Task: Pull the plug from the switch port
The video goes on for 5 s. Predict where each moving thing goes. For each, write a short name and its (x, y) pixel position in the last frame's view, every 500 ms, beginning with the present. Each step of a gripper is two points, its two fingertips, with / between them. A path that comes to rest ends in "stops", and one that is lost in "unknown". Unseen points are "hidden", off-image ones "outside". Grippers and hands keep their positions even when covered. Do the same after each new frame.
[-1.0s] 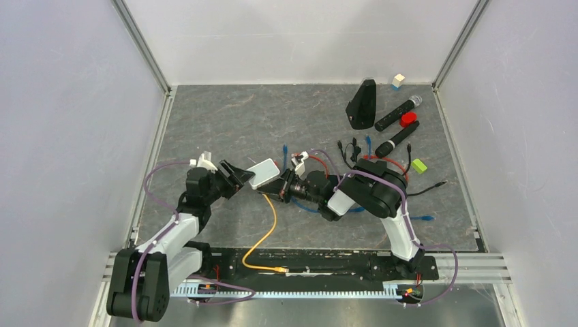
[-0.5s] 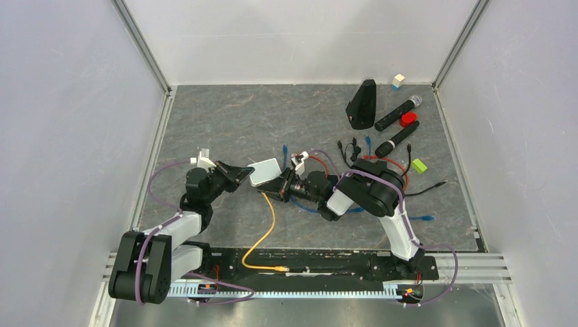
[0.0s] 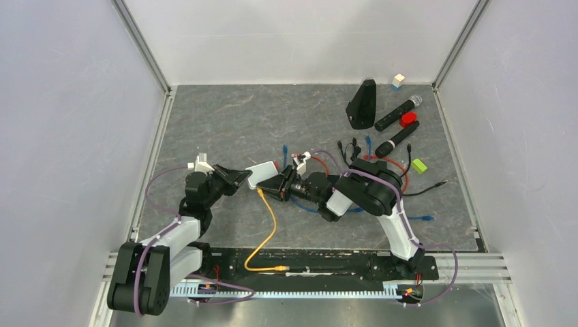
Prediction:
white network switch: (262, 174) (262, 174) (257, 176) (254, 177) (255, 178) (256, 177) (257, 175) (265, 184) (267, 188) (262, 185) (252, 176)
robot's left gripper: (249, 172)/(249, 171) (248, 172)/(248, 171) (247, 174)/(247, 173) (241, 175)/(241, 173) (242, 176)/(243, 174) (243, 175)/(243, 174) (243, 173)/(244, 172) (250, 181)/(250, 179) (252, 185)/(253, 183) (248, 183)/(249, 182) (238, 176)/(239, 175)
robot's right gripper: (258, 184)/(259, 188) (258, 187)/(259, 188) (258, 189)/(258, 190) (263, 204)/(264, 206) (252, 188)/(254, 193) (250, 190)/(252, 194) (251, 191)/(251, 193) (259, 201)/(259, 201) (262, 206)/(262, 207) (259, 202)/(260, 203) (255, 194)/(258, 200)

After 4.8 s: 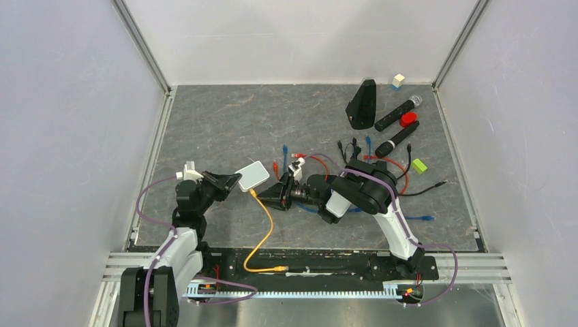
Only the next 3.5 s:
yellow ethernet cable: (259, 242) (259, 243) (257, 243) (258, 247) (270, 250) (271, 213) (270, 188) (271, 186)
robot's left gripper: (238, 176)/(239, 175) (238, 177)/(239, 176) (238, 176)/(239, 175) (238, 178)/(239, 177) (239, 173)/(240, 172) (237, 183)/(241, 178) (231, 193)/(242, 180) (216, 180)/(230, 168)
robot's right gripper: (258, 197)/(260, 202) (250, 190)/(251, 194) (251, 192)/(251, 193) (251, 195)/(251, 195) (266, 218)/(266, 218) (270, 152)/(271, 152) (290, 144)/(290, 144) (291, 141)/(312, 137)

